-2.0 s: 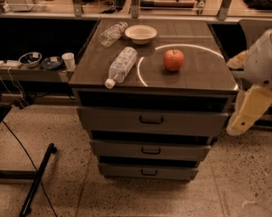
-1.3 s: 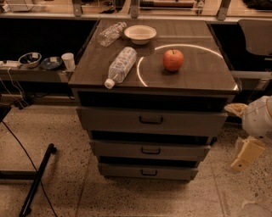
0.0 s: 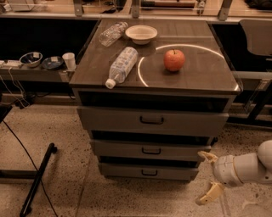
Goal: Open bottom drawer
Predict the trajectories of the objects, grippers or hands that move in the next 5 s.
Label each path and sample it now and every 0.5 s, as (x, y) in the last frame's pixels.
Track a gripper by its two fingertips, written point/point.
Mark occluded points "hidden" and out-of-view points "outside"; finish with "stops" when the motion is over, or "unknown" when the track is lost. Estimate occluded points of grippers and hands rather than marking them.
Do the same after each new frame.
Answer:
robot gripper with yellow fingers: (198, 153)/(198, 202) (198, 152)/(190, 199) (193, 154)/(185, 200) (186, 159)/(180, 203) (179, 164)/(175, 206) (175, 166)/(175, 208) (177, 166)/(175, 206) (179, 165)/(177, 203) (182, 162)/(181, 197) (183, 162)/(181, 192) (180, 164)/(178, 190)

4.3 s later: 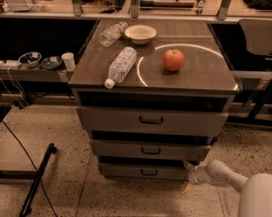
gray drawer with black handle: (148, 169) (148, 169) (148, 170) (148, 172) (148, 174) stops
robot gripper with yellow fingers: (184, 161)/(182, 193) (181, 163)/(179, 191) (178, 165)/(176, 188) (175, 171)/(174, 192) (173, 177)/(172, 195) (171, 181)/(171, 199) (172, 183)/(172, 201) (172, 179)/(172, 197) (171, 177)/(171, 193) (170, 174)/(170, 190) (171, 176)/(170, 194)

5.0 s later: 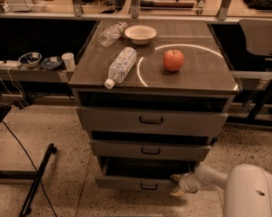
gray drawer with black handle: (147, 176) (147, 180) (147, 182) (147, 183) (147, 184) (147, 184) (147, 184) (147, 186) (147, 188) stops
robot gripper with yellow fingers: (171, 176)/(170, 194) (170, 183)/(170, 200) (169, 184)/(170, 198) (169, 182)/(169, 190) (168, 179)/(169, 183) (167, 182)/(167, 186) (165, 185)/(166, 188) (164, 187)/(165, 191) (163, 190)/(164, 193) (163, 189)/(164, 197) (164, 182)/(166, 205)

